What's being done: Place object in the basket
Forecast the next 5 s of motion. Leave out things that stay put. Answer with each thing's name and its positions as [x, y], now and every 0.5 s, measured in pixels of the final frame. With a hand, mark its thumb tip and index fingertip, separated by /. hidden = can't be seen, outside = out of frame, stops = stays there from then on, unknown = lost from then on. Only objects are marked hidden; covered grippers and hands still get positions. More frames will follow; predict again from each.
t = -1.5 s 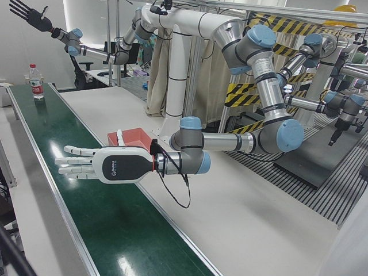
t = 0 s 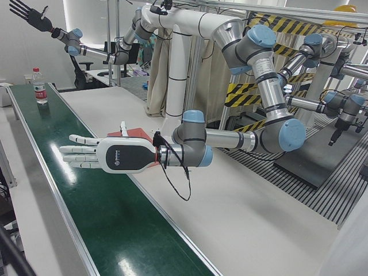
clear water bottle with red cap and label: [40, 88] [41, 89] [42, 91] [44, 93] [45, 95] [46, 96] [48, 98] [49, 100] [50, 101] [52, 103] [54, 105]

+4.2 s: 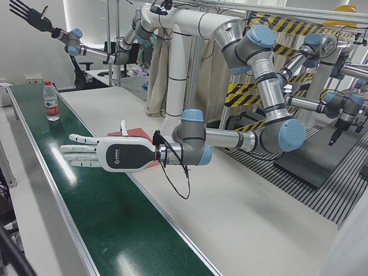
clear water bottle with red cap and label: [51, 102] [53, 104] [54, 106] [56, 108] [57, 110] [59, 113] [61, 115] [63, 118] [65, 120] [67, 123] [69, 126]
right robot hand (white, five-fingered): [123, 121]/[70, 137] [121, 126]/[69, 142] [119, 130]/[68, 148] [117, 135]/[66, 155] [114, 138]/[63, 157] [109, 137]/[59, 155] [106, 135]/[57, 152] [102, 133]/[55, 148] [99, 130]/[52, 144] [97, 128]/[50, 142] [98, 128]/[51, 142]

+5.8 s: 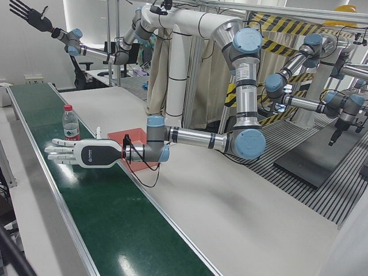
clear water bottle with red cap and label: [72, 130] [74, 133] [76, 137] [79, 140] [81, 142] [90, 134] [99, 126] [119, 116] [133, 112] [135, 118] [130, 128]
right robot hand (white, five-fingered): [98, 128]/[53, 141] [99, 128]/[53, 141] [99, 127]/[53, 140] [98, 127]/[54, 139] [95, 128]/[56, 139] [101, 122]/[68, 130] [108, 116]/[80, 121] [126, 108]/[102, 111] [141, 104]/[119, 106] [145, 103]/[122, 107] [145, 101]/[119, 106]

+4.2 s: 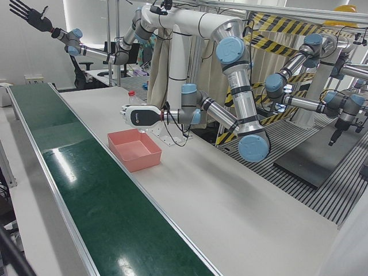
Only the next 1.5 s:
clear water bottle with red cap and label: [137, 113] [132, 123] [128, 132] [124, 142]
right robot hand (white, five-fingered): [144, 105]/[123, 107] [145, 102]/[121, 106] [145, 99]/[118, 106] [145, 97]/[116, 105]

